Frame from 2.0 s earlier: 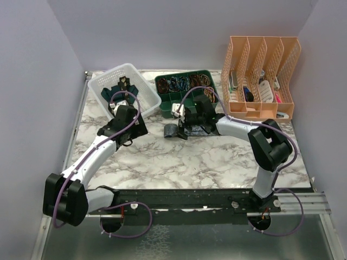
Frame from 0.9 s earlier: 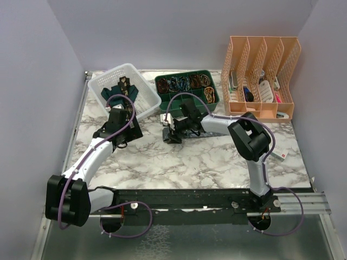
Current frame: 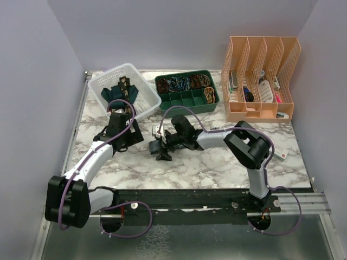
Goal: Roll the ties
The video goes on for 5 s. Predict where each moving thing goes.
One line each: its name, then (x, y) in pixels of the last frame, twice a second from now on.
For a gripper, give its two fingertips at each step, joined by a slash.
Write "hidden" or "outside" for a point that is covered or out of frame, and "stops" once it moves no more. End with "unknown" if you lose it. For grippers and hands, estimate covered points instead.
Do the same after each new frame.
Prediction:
blue-gray patterned tie: (177, 144) (176, 144) (176, 144) (176, 144) (178, 143) (180, 142) (182, 141) (183, 140) stops
robot's left gripper: (125, 144)/(142, 138) (128, 143)/(144, 136) (127, 145)/(143, 137) (127, 145)/(142, 137) (130, 146)/(145, 139) (143, 144)/(156, 138) (152, 142)/(163, 139) (156, 141)/(164, 138) (159, 139)/(165, 138) (162, 139)/(164, 138) (159, 138)/(161, 138)
robot's right gripper: (156, 159)/(155, 143) (159, 143)/(165, 128) (155, 139)/(158, 137) (154, 145)/(157, 144) (159, 142)/(163, 141) (166, 144)/(169, 143) (168, 141)/(171, 141) (169, 140)/(172, 140) (169, 140)/(172, 140) (169, 140)/(172, 140) (171, 131)/(178, 130)

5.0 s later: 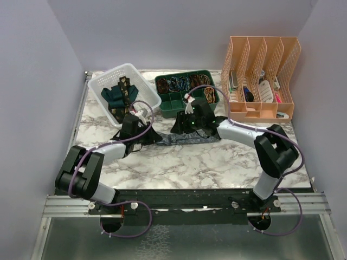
blue-gray patterned tie: (185, 138) (177, 138) (174, 137) (173, 140) (176, 142) (180, 143) (184, 145) (186, 146) (185, 145) (182, 144) (182, 144)
robot's left gripper: (159, 138)/(161, 138) (147, 139)/(149, 138) (144, 139)/(146, 139) (143, 135)/(146, 134) (149, 134)/(152, 134) (150, 135)/(152, 136) (156, 137)/(158, 138) (159, 138)/(166, 140) (165, 139)/(177, 143) (158, 124)/(174, 126) (145, 137)/(160, 137)
robot's right gripper: (172, 131)/(178, 130) (177, 132)/(185, 130) (175, 127)/(183, 123) (177, 133)/(184, 130) (177, 137)/(184, 135) (176, 136)/(183, 135) (176, 136)/(183, 137) (178, 135)/(185, 136) (180, 134)/(187, 135) (180, 132)/(188, 131) (172, 135)/(176, 135)

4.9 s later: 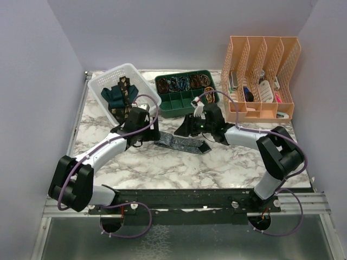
robot's left gripper: (144, 136)/(160, 135) (149, 135)/(163, 134) (150, 137)/(163, 137) (153, 138)/(165, 138) (160, 139)/(167, 140) (160, 138)/(168, 139) (163, 138)/(165, 138) (163, 136)/(166, 137) stops
robot's right gripper: (174, 133)/(179, 133) (169, 137)/(173, 137) (171, 141)/(175, 141) (172, 141)/(178, 141) (172, 141)/(177, 141) (172, 141)/(177, 141) (172, 141)/(178, 140) (183, 129)/(190, 129) (191, 136)/(198, 135) (189, 137)/(196, 136) (187, 140)/(193, 140)

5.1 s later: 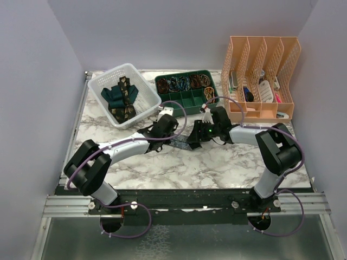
robot's left gripper: (163, 135)/(166, 136) (161, 134)/(165, 135) (166, 136)/(169, 137) (169, 140)/(180, 145) (165, 126)/(182, 129) (144, 131)/(161, 129) (141, 133)/(157, 130) (140, 133)/(156, 130) (141, 134)/(157, 131) (145, 133)/(160, 131) (151, 133)/(165, 131)
robot's right gripper: (187, 141)/(193, 140) (187, 141)/(193, 141) (188, 142)/(194, 143) (188, 141)/(195, 142) (191, 140)/(200, 139) (179, 136)/(190, 127) (170, 142)/(178, 127) (170, 142)/(178, 128) (170, 142)/(175, 133) (170, 144)/(175, 133) (172, 142)/(180, 127)

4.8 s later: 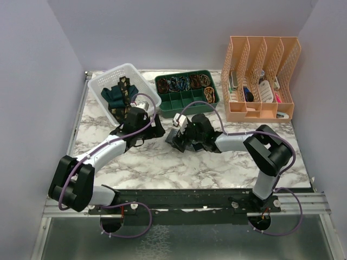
blue-gray patterned tie: (184, 141) (184, 141) (184, 140) (184, 140) (182, 137) stops
robot's left gripper: (149, 133)/(164, 131) (154, 132)/(169, 131) (156, 130)/(169, 131) (160, 133)/(172, 135) (163, 134)/(174, 136) (167, 132)/(177, 135) (170, 133)/(178, 135) (172, 133)/(176, 134) (170, 133)/(174, 133) (168, 131)/(173, 131) (173, 129)/(179, 131)
robot's right gripper: (172, 145)/(179, 130) (177, 137)/(190, 126) (178, 144)/(181, 143) (177, 141)/(180, 141) (182, 139)/(187, 138) (183, 138)/(188, 137) (184, 138)/(189, 138) (184, 136)/(191, 134) (195, 132)/(201, 132) (194, 137)/(197, 136) (193, 141)/(196, 141)

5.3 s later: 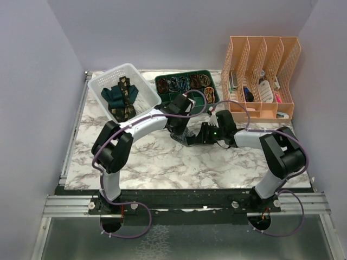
blue-gray patterned tie: (183, 135) (186, 138) (191, 141) (197, 145) stops
robot's left gripper: (175, 129)/(181, 132) (180, 130)/(185, 134) (184, 133)/(191, 140) (190, 135)/(198, 145) (191, 134)/(203, 144) (179, 125)/(193, 131) (176, 127)/(189, 131) (179, 129)/(191, 133) (184, 132)/(195, 137) (190, 135)/(199, 141) (191, 141)/(199, 146)
robot's right gripper: (193, 142)/(197, 142) (201, 140)/(206, 142) (226, 136)/(232, 141) (230, 136)/(237, 143) (216, 138)/(224, 143) (204, 129)/(213, 133) (196, 131)/(207, 135) (196, 136)/(207, 139) (200, 141)/(209, 144) (202, 143)/(211, 146) (203, 144)/(212, 146)

